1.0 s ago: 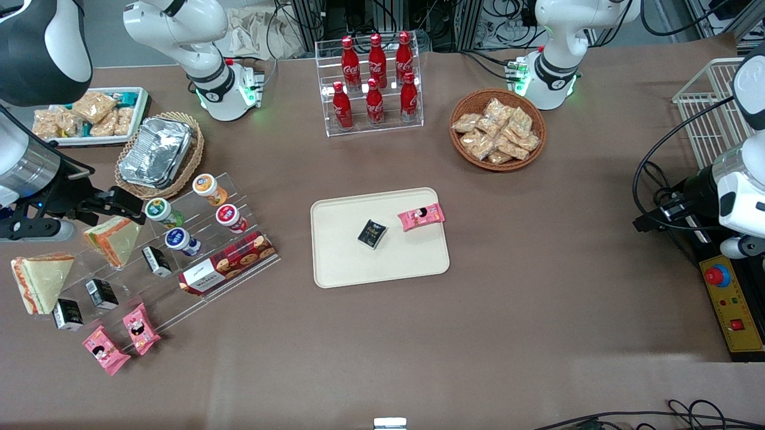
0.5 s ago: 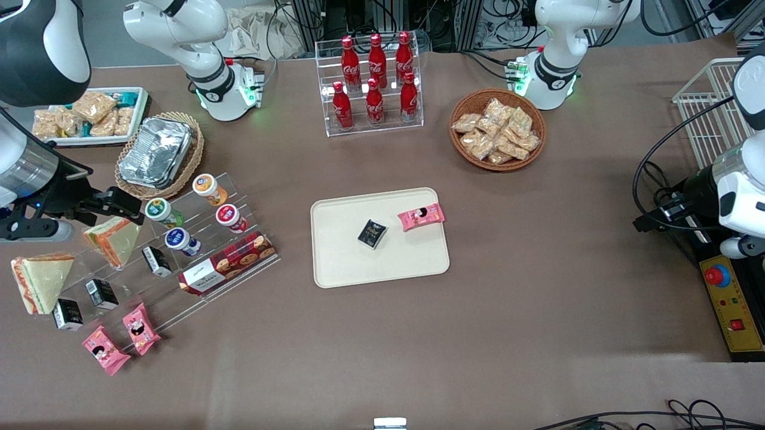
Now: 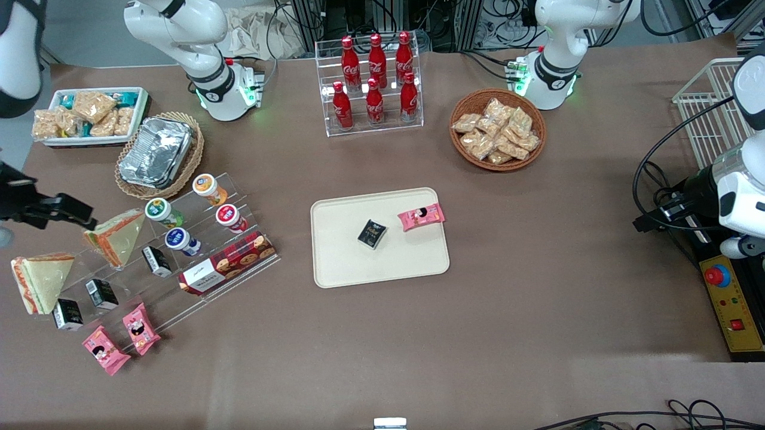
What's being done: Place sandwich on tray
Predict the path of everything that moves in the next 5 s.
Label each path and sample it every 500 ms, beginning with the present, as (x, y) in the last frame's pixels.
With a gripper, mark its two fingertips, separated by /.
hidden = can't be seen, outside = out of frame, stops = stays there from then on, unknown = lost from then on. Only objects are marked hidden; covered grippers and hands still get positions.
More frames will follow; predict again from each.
wrapped triangular sandwich: (41, 281) (41, 281) (41, 281) (41, 281) (41, 281) (41, 281) (43, 281) (44, 281) (52, 273) (60, 245) (87, 220)
gripper: (51, 225)/(95, 226) (2, 232)/(46, 231) outside/(35, 246) (5, 258)/(40, 256) (14, 255)/(44, 261) (24, 255)/(52, 262) (23, 264)/(51, 271) (42, 269)/(57, 272) (52, 262)/(63, 264) (37, 236)/(45, 237) (80, 209)/(88, 211)

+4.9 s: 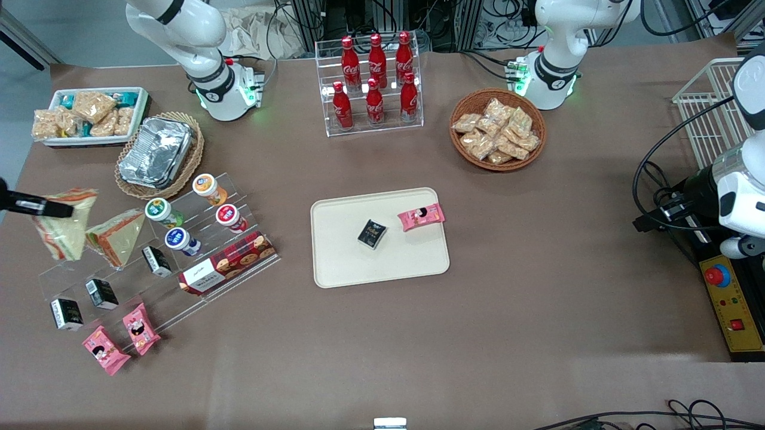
wrapped triangular sandwich: (67, 222) (158, 214) (243, 220) (298, 238) (338, 253) (361, 258) (367, 260) stops
gripper: (66, 210)/(74, 212) (154, 204)/(162, 209) (246, 211)/(253, 217) (303, 235)/(307, 243) (343, 251)/(345, 259) (366, 254)/(367, 262) (373, 258)/(374, 266) (377, 253)/(378, 269) (372, 250)/(375, 279) (355, 239)/(366, 269) (307, 236)/(334, 257)

